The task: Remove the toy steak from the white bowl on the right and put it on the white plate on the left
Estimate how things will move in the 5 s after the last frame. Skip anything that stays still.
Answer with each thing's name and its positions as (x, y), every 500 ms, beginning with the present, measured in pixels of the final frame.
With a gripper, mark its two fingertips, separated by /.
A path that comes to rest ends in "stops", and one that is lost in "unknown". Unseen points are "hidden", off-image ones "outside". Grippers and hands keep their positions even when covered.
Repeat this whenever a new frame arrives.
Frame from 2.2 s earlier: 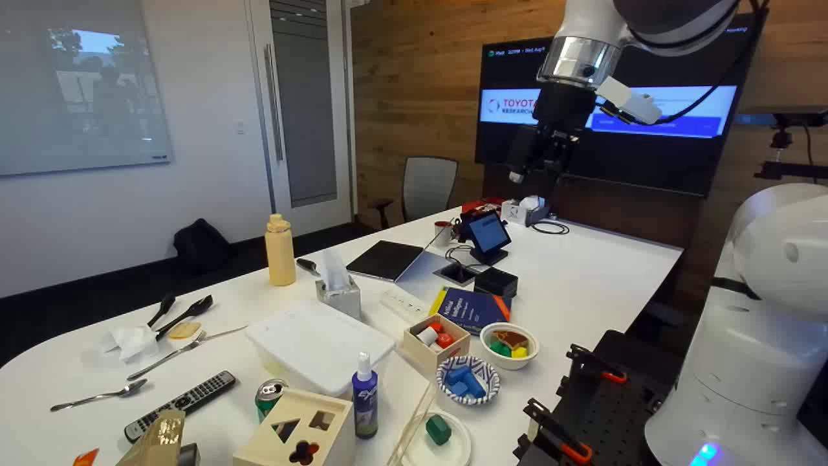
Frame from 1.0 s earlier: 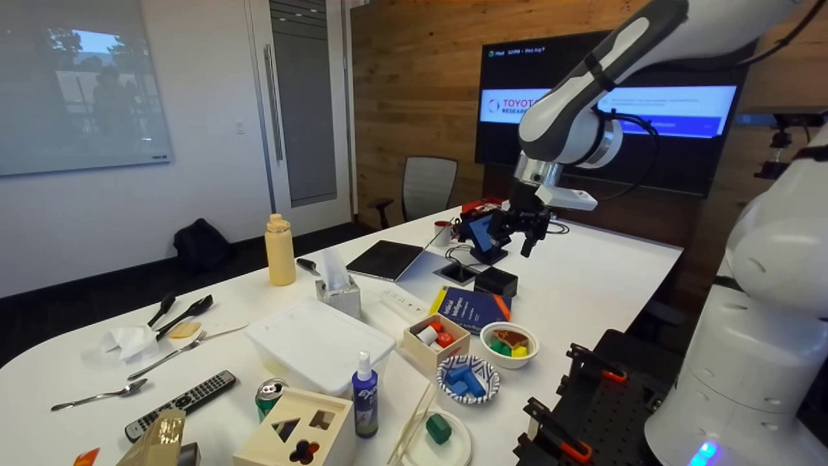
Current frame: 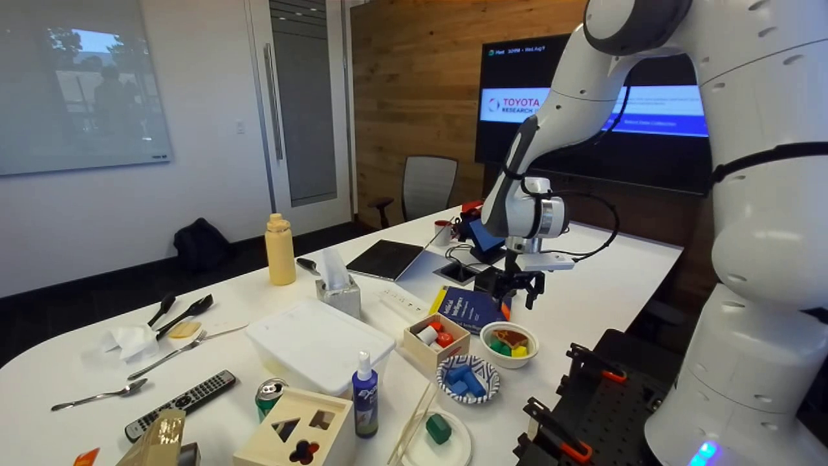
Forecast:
gripper: (528, 308)/(500, 311) (530, 324)/(502, 325) (532, 330)/(505, 333) (530, 335)/(504, 339) (529, 337)/(504, 342) (522, 340)/(496, 345) (520, 338)/(495, 342) (520, 333)/(494, 337) (523, 340)/(497, 344) stops

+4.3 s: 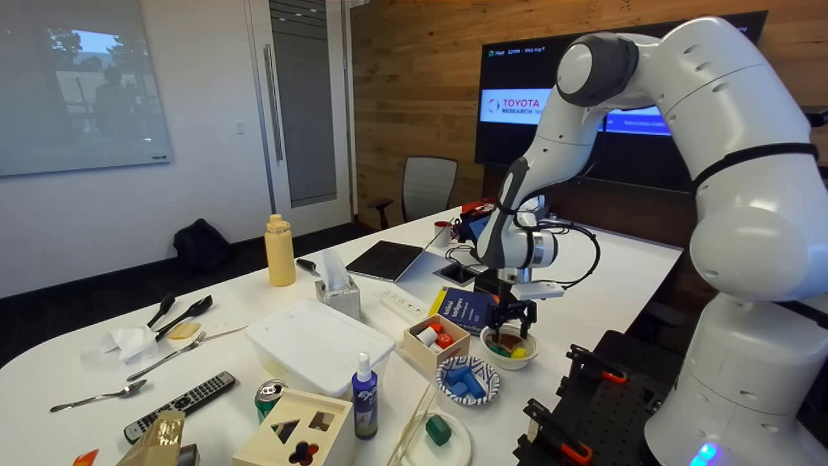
brown toy steak: (508, 340) (509, 341) (510, 342) (510, 342) (510, 342) (510, 342) (509, 339) (504, 331) (494, 340) (484, 353) (471, 376)
gripper: (523, 337)/(497, 341) (529, 336)/(504, 341) (526, 337)/(501, 342) (526, 340)/(501, 345) (524, 340)/(499, 345) (520, 342)/(498, 346) (521, 339)/(499, 344) (515, 330)/(493, 336) (506, 337)/(484, 346) (494, 348)/(470, 358) (478, 364)/(455, 377)

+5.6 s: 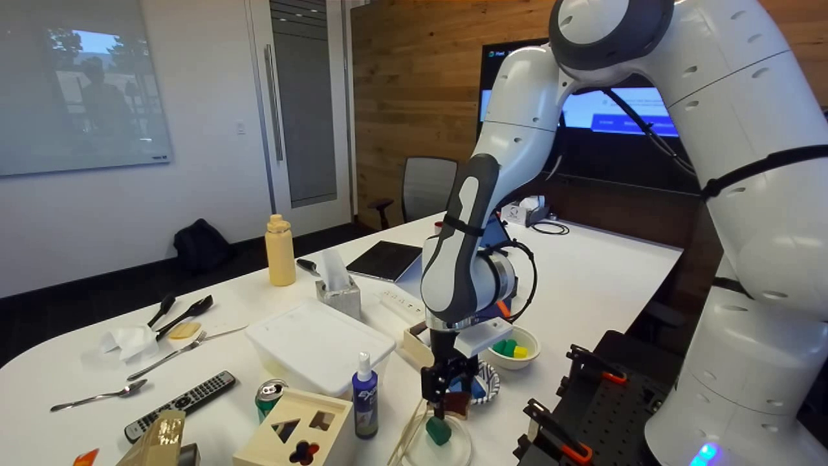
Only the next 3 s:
brown toy steak: (455, 404) (439, 429) (432, 436) (431, 446) stops
gripper: (466, 397)/(442, 414) (449, 421)/(424, 442) (441, 427)/(416, 449) (443, 427)/(414, 450) (447, 429)/(417, 454) (443, 422)/(414, 446) (443, 398)/(413, 419)

